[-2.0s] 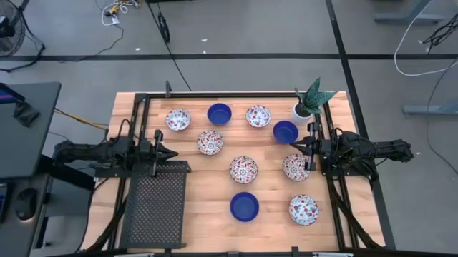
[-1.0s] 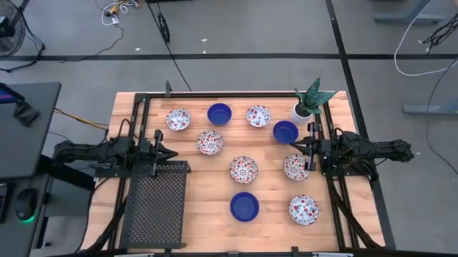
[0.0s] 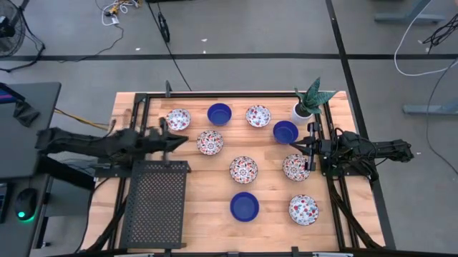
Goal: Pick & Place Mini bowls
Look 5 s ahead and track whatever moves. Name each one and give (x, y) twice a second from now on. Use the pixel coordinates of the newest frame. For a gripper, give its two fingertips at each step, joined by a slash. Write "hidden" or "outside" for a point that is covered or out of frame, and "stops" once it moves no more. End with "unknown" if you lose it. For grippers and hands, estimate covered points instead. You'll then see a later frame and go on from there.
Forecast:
blue bowl: (219, 114) (219, 114) (219, 114) (219, 114) (219, 114) (223, 116) (208, 158) (160, 183) (145, 173) (142, 169) (142, 171)
robot's left gripper: (192, 137)/(192, 137) (220, 124)/(221, 131) (225, 118)/(229, 125) (224, 119)/(227, 123) (228, 122)/(229, 123) (229, 127)/(229, 127) (208, 176)/(208, 177) (168, 195)/(168, 195) (154, 181)/(154, 181) (150, 180)/(151, 181) (148, 183)/(151, 186)

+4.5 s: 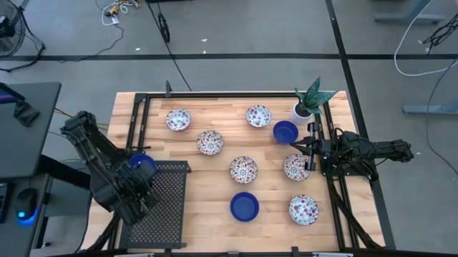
floral patterned bowl: (243, 170) (243, 170) (243, 170) (243, 170) (243, 170) (243, 170) (243, 170) (243, 170) (242, 169) (245, 176) (217, 197)
robot's left gripper: (150, 180)/(151, 181) (148, 183)/(151, 186) (148, 185)/(152, 189) (179, 186)/(180, 192) (224, 186)/(224, 192) (239, 177)/(237, 187) (239, 177)/(237, 182) (239, 176)/(237, 183) (238, 178)/(237, 182) (243, 190)/(243, 191) (216, 215)/(216, 216)

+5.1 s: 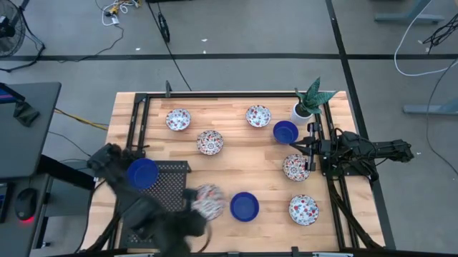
floral patterned bowl: (207, 202) (159, 221) (147, 223) (141, 225) (140, 223) (137, 226) (132, 227) (128, 230) stops
robot's left gripper: (204, 220)/(204, 221) (163, 236)/(163, 236) (150, 239)/(150, 240) (145, 241)/(146, 243) (145, 238)/(146, 241) (145, 238)/(147, 241) (134, 243)/(135, 246) (136, 242)/(138, 245) (148, 230)/(152, 239) (189, 192)/(192, 201) (201, 193)/(201, 199)

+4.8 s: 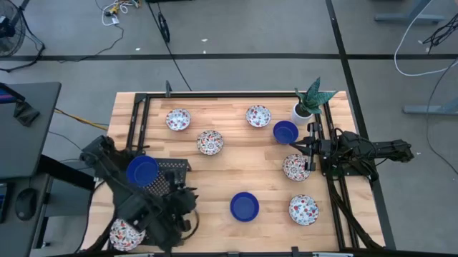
blue bowl: (142, 171) (142, 171) (142, 171) (142, 171) (142, 175) (141, 183) (141, 190) stops
robot's left gripper: (198, 189)/(199, 195) (182, 183)/(183, 193) (149, 179)/(153, 189) (143, 180)/(145, 192) (142, 193)/(144, 203) (137, 206)/(139, 215) (134, 203)/(137, 212) (137, 190)/(138, 193) (141, 199)/(141, 199) (135, 203)/(135, 203) (182, 154)/(182, 155)

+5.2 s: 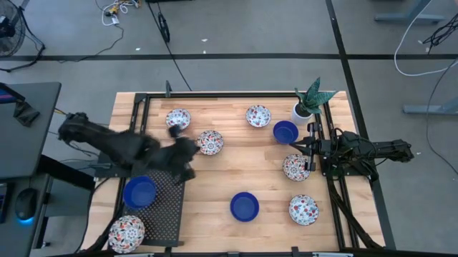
floral patterned bowl: (210, 142) (210, 142) (210, 142) (210, 142) (210, 142) (213, 141) (215, 152) (204, 187) (183, 211) (155, 227) (135, 230)
robot's left gripper: (203, 148)/(204, 149) (216, 146)/(217, 155) (216, 149)/(218, 159) (217, 149)/(218, 158) (216, 148)/(217, 156) (218, 152)/(218, 152) (224, 160)/(224, 161) (215, 210)/(215, 210) (176, 228)/(176, 229) (158, 245)/(158, 246) outside

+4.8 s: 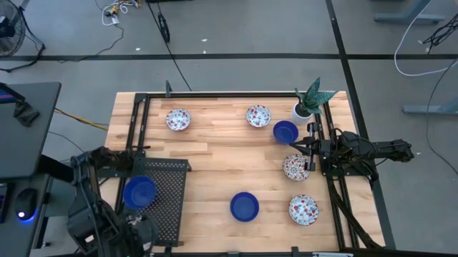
robot's left gripper: (139, 256)/(140, 256) outside (129, 253)/(129, 253) (138, 246)/(138, 247) (135, 239)/(135, 240) (141, 235)/(141, 236) (137, 235)/(137, 236) (140, 236)/(141, 238) (138, 238)/(139, 241) (135, 238)/(139, 246) (130, 242)/(135, 252)

